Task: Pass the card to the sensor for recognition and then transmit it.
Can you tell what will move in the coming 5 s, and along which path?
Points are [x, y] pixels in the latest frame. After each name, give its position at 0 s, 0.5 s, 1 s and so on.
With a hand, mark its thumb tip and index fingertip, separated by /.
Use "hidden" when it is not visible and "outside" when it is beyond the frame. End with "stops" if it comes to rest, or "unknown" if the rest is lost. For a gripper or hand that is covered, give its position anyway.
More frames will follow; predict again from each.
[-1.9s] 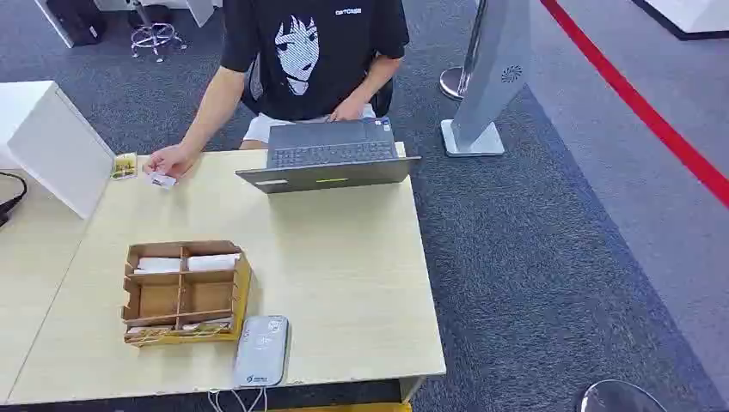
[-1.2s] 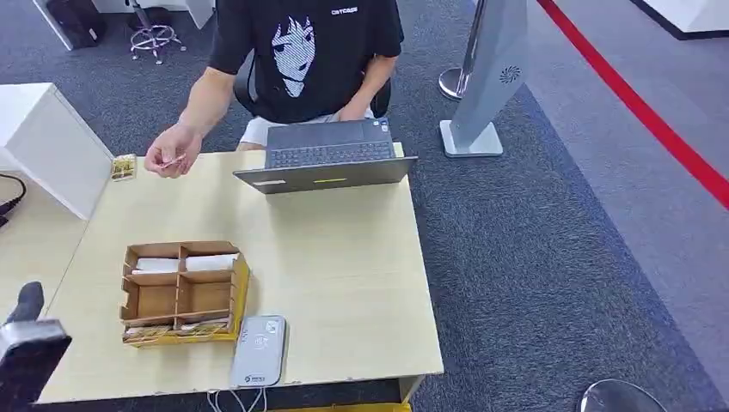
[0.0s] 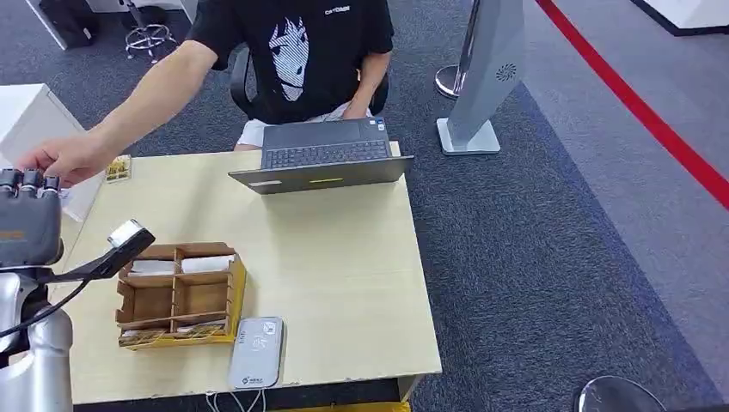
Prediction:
white card: [46, 206] [89, 219] [194, 279] [267, 326] [296, 333] [306, 330] [297, 313] [252, 240] [222, 183] [213, 162] [197, 153]
yellow picture card: [118, 168] [118, 168] [120, 170] [113, 170] [212, 126] hidden hidden hidden hidden hidden hidden
left robot hand: [48, 211]/[52, 186] [83, 228]/[88, 212] [186, 287]/[191, 271] [264, 329]/[275, 316] [294, 337]/[306, 325] [304, 333]/[316, 321] [294, 317]/[305, 305] [248, 245]/[258, 232] [217, 188]/[226, 174] [209, 168]/[218, 152] [192, 159]/[200, 144]
right robot hand: outside outside outside outside outside outside outside outside outside [433, 396]/[450, 407] [446, 377]/[457, 371]
human hand on the left: [46, 179]/[17, 172] [116, 157]/[108, 163] [123, 167]/[114, 167] [115, 164]/[104, 165] [211, 122]/[204, 128] [288, 112]/[281, 118] [310, 117]/[302, 123] [307, 118]/[299, 124] [301, 109]/[295, 117] [273, 97]/[264, 113] [203, 110]/[183, 127]
human hand on the right: [341, 117]/[346, 124] [341, 117]/[346, 124] [339, 117]/[345, 124] [338, 117]/[344, 124] [327, 114]/[329, 121] [320, 113]/[323, 120] [321, 115]/[324, 122] [324, 117]/[328, 124] [325, 117]/[329, 124] stops

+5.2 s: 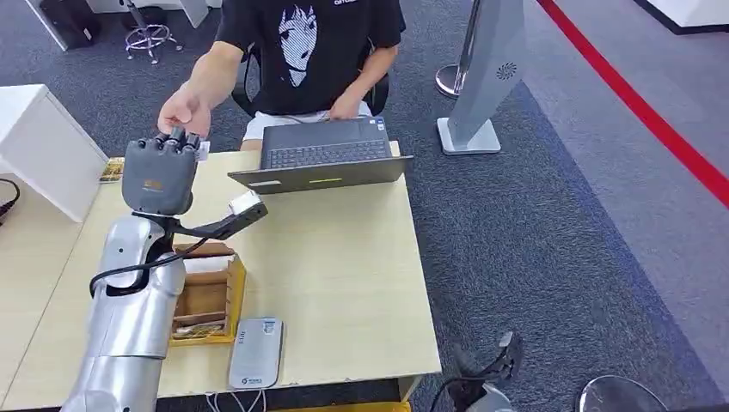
white card: [190, 149] [185, 147] [162, 151] [94, 200] [89, 210] [106, 195] [123, 180] [131, 175] stops
left robot hand: [185, 156]/[193, 141] [179, 154]/[186, 139] [154, 160]/[161, 145] [79, 212]/[82, 198] [72, 233]/[76, 213] [76, 274]/[83, 233] [80, 316]/[90, 253] [98, 334]/[107, 267] [123, 336]/[132, 278] [149, 338]/[157, 289] [167, 338]/[177, 292]
right robot hand: [454, 365]/[460, 348] [451, 326]/[452, 310] [456, 321]/[459, 303] outside [466, 390]/[482, 394] [467, 391]/[481, 387] [469, 392]/[481, 379] [469, 392]/[480, 375] stops
human hand on the left: [185, 121]/[163, 129] [182, 118]/[162, 129] [159, 129]/[134, 134] [81, 189]/[70, 192] [76, 198]/[64, 199] [95, 184]/[85, 180] [115, 169]/[106, 161] [123, 160]/[114, 152] [123, 155]/[113, 149] [123, 150]/[113, 146] [155, 143]/[145, 143]

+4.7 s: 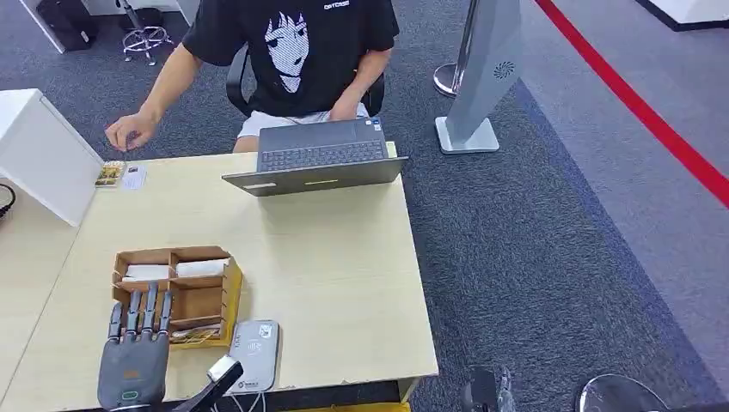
left robot hand: [160, 339]/[167, 294] [172, 338]/[183, 291] [184, 336]/[198, 288] [196, 336]/[213, 287] [204, 339]/[222, 290] [196, 338]/[213, 290] [177, 341]/[191, 292] [175, 341]/[189, 292] [181, 340]/[196, 292] [182, 340]/[195, 302] [182, 338]/[190, 327]
human hand on the left: [123, 148]/[113, 145] [176, 140]/[166, 141] [229, 132]/[219, 138] [272, 125]/[262, 135] stops

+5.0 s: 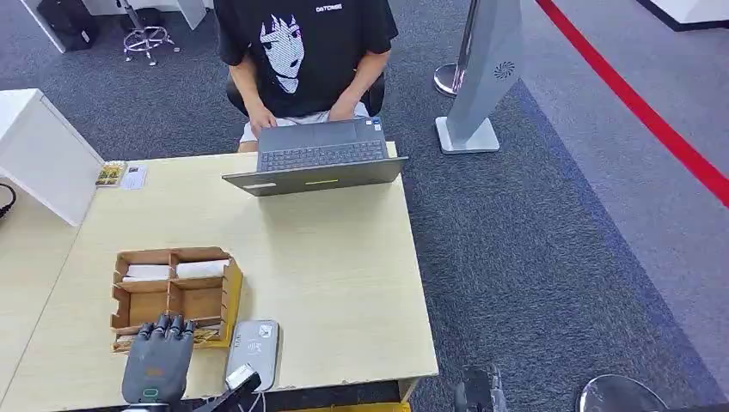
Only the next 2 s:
yellow picture card: [197, 333] [179, 313] [172, 286] [146, 258] [99, 248]
left robot hand: [182, 338]/[190, 327] [164, 320]/[171, 308] [156, 297]/[163, 284] [131, 269]/[139, 256] [90, 256]/[97, 241]
right robot hand: [460, 386]/[473, 370] [459, 385]/[471, 368] [457, 384]/[469, 367] [451, 382]/[461, 364] [442, 379]/[451, 360]
human hand on the left: [273, 124]/[264, 135] [274, 124]/[264, 135] [240, 121]/[231, 131] [155, 156]/[155, 170] [105, 215]/[114, 237]

